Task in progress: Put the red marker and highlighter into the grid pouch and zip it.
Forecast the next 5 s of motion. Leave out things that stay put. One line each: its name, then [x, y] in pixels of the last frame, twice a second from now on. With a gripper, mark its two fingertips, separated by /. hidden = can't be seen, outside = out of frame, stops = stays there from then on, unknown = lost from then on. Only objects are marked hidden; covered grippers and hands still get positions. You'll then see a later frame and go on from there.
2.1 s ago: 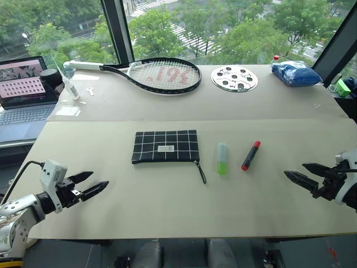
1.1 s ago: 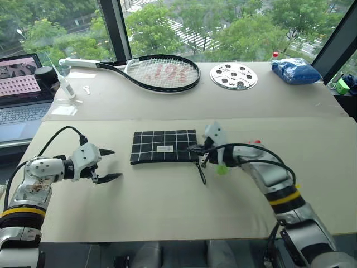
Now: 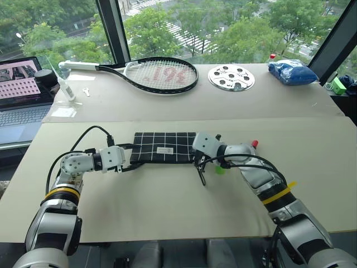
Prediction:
black grid pouch: [165, 148] [166, 143] [166, 138] [168, 132] [169, 127] [169, 126] [168, 125] [170, 124] [171, 124] [170, 125] [176, 123]
left gripper: [142, 146]/[144, 163] [141, 150]/[142, 158] [140, 151]/[141, 154] [146, 146]/[146, 148] [150, 141]/[150, 144] [150, 140]/[150, 142] [150, 139]/[150, 141] [150, 137]/[151, 140] [150, 137]/[150, 139] [146, 140]/[147, 142] [155, 138]/[156, 141]
right gripper: [192, 157]/[194, 146] [200, 135]/[206, 126] [209, 108]/[223, 100] [202, 123]/[216, 115] [191, 134]/[202, 126] [193, 130]/[199, 124] [191, 124]/[194, 121] [169, 130]/[172, 127] [157, 134]/[160, 131] [182, 136]/[192, 126] [232, 143]/[249, 141]

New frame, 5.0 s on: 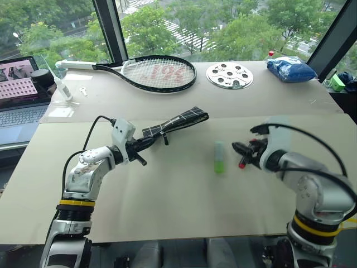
black grid pouch: [176, 123] [177, 122] [176, 122] [176, 122] [178, 123] [180, 125] [181, 127] stops
red-capped marker: [249, 155] [249, 150] [249, 144] [243, 138] [213, 132] [208, 130] [202, 132] hidden hidden [186, 130] [186, 130]
right gripper: [232, 143]/[249, 141] [238, 145]/[251, 143] [243, 141]/[252, 139] [242, 137]/[246, 135] [216, 135]/[218, 130] [211, 132]/[212, 127] [202, 133]/[203, 129] [181, 138]/[183, 133] [195, 146]/[202, 139] [209, 153]/[222, 145] [215, 160]/[228, 151]

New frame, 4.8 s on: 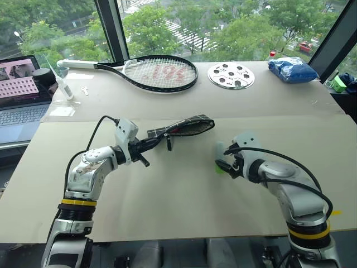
green highlighter: [220, 158] [219, 157] [225, 151] [212, 133] [206, 133] [191, 137] [187, 136] [190, 132] hidden hidden hidden
right gripper: [215, 161]/[230, 151] [215, 158]/[224, 152] [221, 151]/[226, 147] [211, 136]/[214, 129] [207, 136]/[208, 129] [192, 139]/[193, 132] [189, 151]/[192, 139] [197, 166]/[201, 149] [181, 160]/[190, 145] [168, 146]/[175, 139] [170, 140]/[173, 138]

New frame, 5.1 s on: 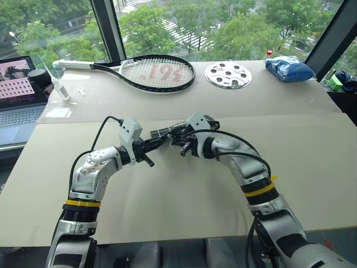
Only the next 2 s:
black grid pouch: [186, 128] [188, 132] [194, 137] [201, 148] [201, 148]
left gripper: [163, 140]/[164, 142] [169, 143]/[170, 146] [169, 143]/[170, 145] [182, 156]/[190, 169] [129, 131]/[141, 137]
right gripper: [171, 140]/[173, 137] [229, 136]/[231, 133] [252, 155]/[264, 147] [262, 157]/[275, 147] [258, 150]/[271, 141]

